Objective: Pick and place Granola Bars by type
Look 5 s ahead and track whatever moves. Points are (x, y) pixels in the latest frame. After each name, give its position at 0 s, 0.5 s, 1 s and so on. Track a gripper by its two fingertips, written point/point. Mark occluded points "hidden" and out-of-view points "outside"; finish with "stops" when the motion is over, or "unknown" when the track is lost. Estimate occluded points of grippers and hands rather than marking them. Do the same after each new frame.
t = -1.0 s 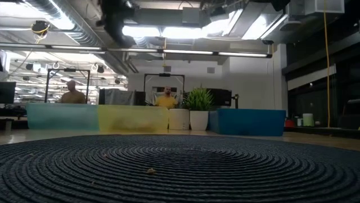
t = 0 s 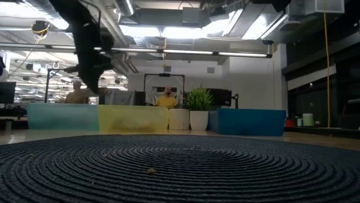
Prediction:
robot's left gripper: (96, 92)/(96, 92) (95, 99)/(96, 99) (97, 107)/(98, 107) (101, 102)/(107, 100) (137, 17)/(137, 7) outside outside outside (97, 54)/(97, 54) (98, 59)/(98, 59) (98, 59)/(98, 58)
robot's right gripper: outside outside/(250, 2) outside/(250, 2) outside/(250, 3) outside/(249, 2) outside/(249, 1) outside/(250, 3) outside/(248, 5) outside/(247, 8) outside/(248, 9) outside

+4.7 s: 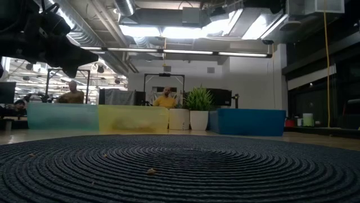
robot's right gripper: outside/(244, 4) outside (295, 21)/(295, 21) (291, 45)/(291, 45) stops

